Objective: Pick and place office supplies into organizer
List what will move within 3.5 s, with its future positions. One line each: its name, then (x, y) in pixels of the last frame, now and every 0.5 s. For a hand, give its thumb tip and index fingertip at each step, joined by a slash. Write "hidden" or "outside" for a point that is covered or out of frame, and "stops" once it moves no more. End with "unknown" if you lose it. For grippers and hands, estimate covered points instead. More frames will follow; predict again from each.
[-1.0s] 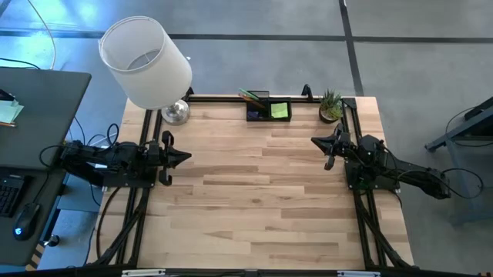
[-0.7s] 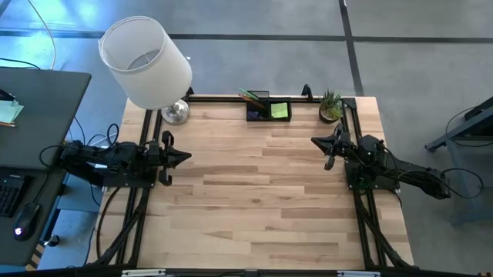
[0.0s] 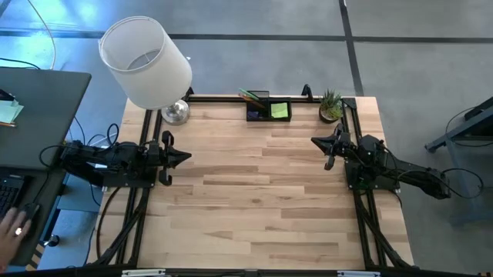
human hand: (1, 220)/(15, 209) (10, 211)/(23, 206) (10, 222)/(24, 209) stops

